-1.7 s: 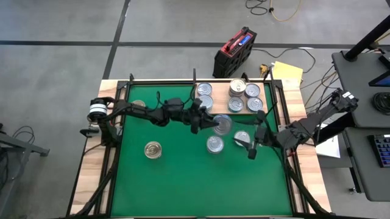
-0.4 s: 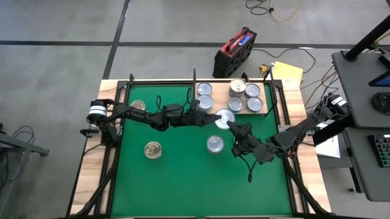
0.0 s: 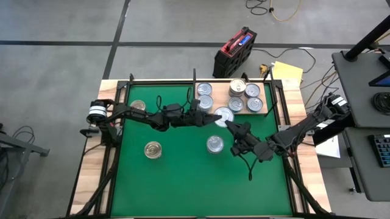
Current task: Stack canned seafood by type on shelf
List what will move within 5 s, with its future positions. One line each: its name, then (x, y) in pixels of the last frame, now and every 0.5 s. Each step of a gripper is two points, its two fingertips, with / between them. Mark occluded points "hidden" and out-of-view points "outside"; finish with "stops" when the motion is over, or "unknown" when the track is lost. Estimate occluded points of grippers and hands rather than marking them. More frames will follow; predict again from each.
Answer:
silver can with blue label: (224, 117) (223, 117) (222, 116) (228, 112) (242, 106) (250, 100) (251, 92) stops
robot's left gripper: (222, 118)/(222, 118) (222, 119)/(222, 119) (222, 119)/(222, 120) (222, 117)/(221, 120) (218, 109)/(217, 118) (207, 105)/(206, 115) (195, 97)/(196, 108) (192, 94)/(193, 106) (175, 89)/(177, 102) (168, 89)/(170, 102) (169, 90)/(171, 103)
robot's right gripper: (225, 124)/(225, 122) (224, 123)/(224, 120) (223, 119)/(222, 116) (226, 115)/(226, 113) (242, 110)/(244, 105) (248, 106)/(251, 102) (250, 106)/(252, 101) (253, 102)/(254, 98) (253, 99)/(255, 94) stops

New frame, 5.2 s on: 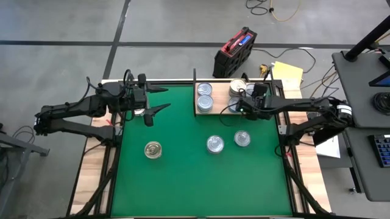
robot's right gripper: (252, 98)/(254, 94) (253, 98)/(254, 94) (253, 98)/(253, 93) (252, 100)/(253, 93) (252, 101)/(254, 94) (252, 101)/(254, 94) (255, 97)/(258, 91) (250, 101)/(254, 95) (249, 102)/(249, 102) (253, 97)/(253, 97) (251, 97)/(251, 97)

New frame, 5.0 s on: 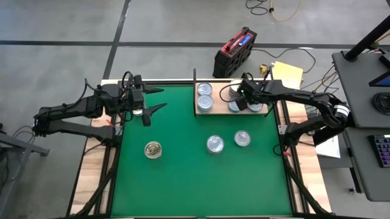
robot's left gripper: (164, 91)/(167, 103) (164, 91)/(167, 103) (165, 92)/(168, 104) (169, 102)/(171, 112) (173, 118)/(176, 126) (175, 131)/(178, 139) (184, 139)/(186, 148) (191, 142)/(193, 151) (199, 143)/(201, 153) stops
robot's right gripper: (250, 97)/(250, 97) (250, 95)/(250, 95) (246, 98)/(246, 98) (237, 115)/(237, 115) (234, 133)/(234, 133) (234, 143)/(234, 143) (237, 148)/(237, 148) (247, 146)/(247, 146) (250, 147)/(250, 147) (255, 155)/(255, 154) (253, 152)/(253, 152)

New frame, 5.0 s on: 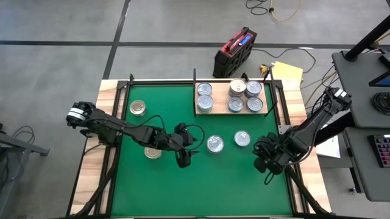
silver can with teal label: (242, 138) (242, 138) (242, 138) (242, 138) (242, 139) (241, 140) (241, 145) (239, 153) (238, 159) stops
robot's left gripper: (197, 141)/(199, 152) (196, 142)/(198, 152) (199, 137)/(201, 147) (201, 136)/(203, 146) (201, 136)/(203, 146) (201, 135)/(203, 146) (201, 135)/(203, 146) (201, 137)/(202, 148) (205, 149)/(206, 160) (207, 161)/(208, 173) (205, 167)/(206, 178)
robot's right gripper: (253, 152)/(253, 152) (251, 148)/(251, 148) (249, 137)/(249, 137) (248, 138)/(248, 138) (246, 136)/(246, 136) (247, 140)/(247, 140) (246, 151)/(246, 151) (241, 158)/(241, 158) (250, 153)/(250, 153) (250, 154)/(250, 154) (248, 158)/(248, 158)

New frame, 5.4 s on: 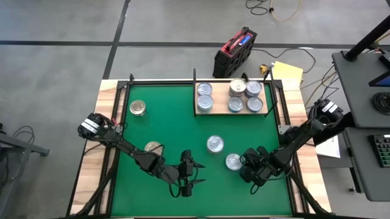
silver can with teal label: (233, 162) (233, 162) (232, 162) (233, 162) (232, 162) (230, 164) (228, 168) stops
robot's left gripper: (205, 168)/(205, 180) (205, 169)/(205, 181) (205, 169)/(205, 181) (206, 169)/(206, 181) (206, 169)/(206, 181) (206, 170)/(206, 181) (210, 170)/(211, 179) (220, 169)/(220, 169) stops
robot's right gripper: (243, 164)/(243, 164) (249, 153)/(249, 153) (238, 157)/(238, 157) (235, 161)/(235, 161) (239, 153)/(239, 153) (234, 160)/(234, 160) (242, 160)/(242, 160) (249, 165)/(249, 165) (242, 168)/(242, 168) (240, 169)/(242, 167) (234, 170)/(239, 165)

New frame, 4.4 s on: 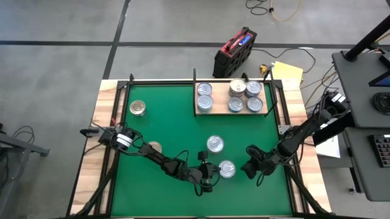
silver can with teal label: (227, 169) (226, 169) (225, 169) (225, 169) (220, 166) (215, 163) (215, 162) (212, 161) (210, 160) (209, 161) (214, 158)
robot's left gripper: (221, 169)/(221, 169) (220, 170)/(220, 170) (219, 170)/(219, 170) (218, 171)/(218, 171) (217, 171)/(217, 171) (217, 171)/(217, 171) (216, 171)/(216, 171) (216, 170)/(216, 170) (216, 170)/(216, 170) (215, 171)/(215, 171) (211, 172)/(211, 172)
robot's right gripper: (241, 169)/(243, 168) (235, 169)/(240, 165) (231, 171)/(236, 166) (226, 173)/(231, 167) (224, 171)/(228, 166) (227, 168)/(228, 162) (222, 163)/(223, 151) (219, 165)/(220, 154) (217, 167)/(219, 156) (211, 165)/(215, 155) (212, 163)/(214, 159)

